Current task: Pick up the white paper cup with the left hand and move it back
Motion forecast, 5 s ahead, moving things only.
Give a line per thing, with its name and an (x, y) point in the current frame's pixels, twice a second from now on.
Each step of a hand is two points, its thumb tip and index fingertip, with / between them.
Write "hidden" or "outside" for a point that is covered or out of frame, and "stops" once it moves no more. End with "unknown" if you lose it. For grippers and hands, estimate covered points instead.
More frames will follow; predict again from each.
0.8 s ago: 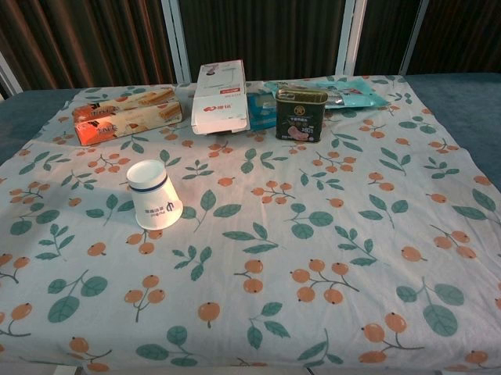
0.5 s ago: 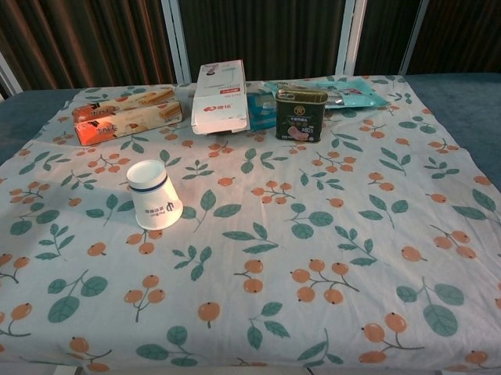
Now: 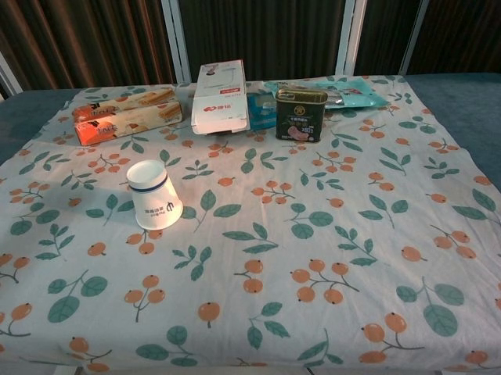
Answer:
white paper cup: (154, 195) (154, 195) (154, 195) (154, 195) (151, 198) (167, 196) (166, 170) (167, 163) (163, 167) (158, 162) (158, 157)
left robot hand: outside (65, 162)/(117, 87) (145, 184)/(205, 128) (147, 214)/(206, 174) (132, 207)/(191, 171) (153, 204)/(179, 182) (160, 179)/(172, 152) (164, 175)/(172, 144) (157, 182)/(172, 141) (152, 180)/(173, 128) (164, 173)/(179, 121)

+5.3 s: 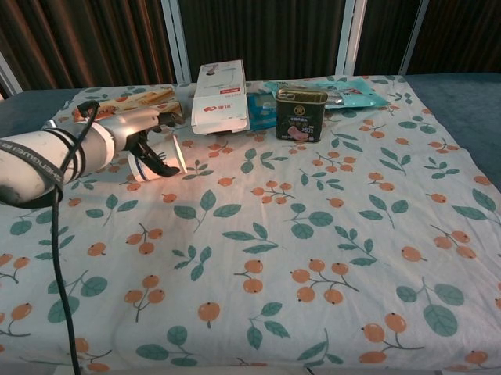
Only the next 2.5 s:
white paper cup: (158, 159) (158, 159) (160, 159) (170, 152) (179, 140) (170, 155)
left robot hand: (179, 170)/(183, 122) (185, 175)/(185, 129) (181, 174)/(181, 131) (191, 157)/(190, 126) (191, 132)/(189, 110) (178, 149)/(170, 117)

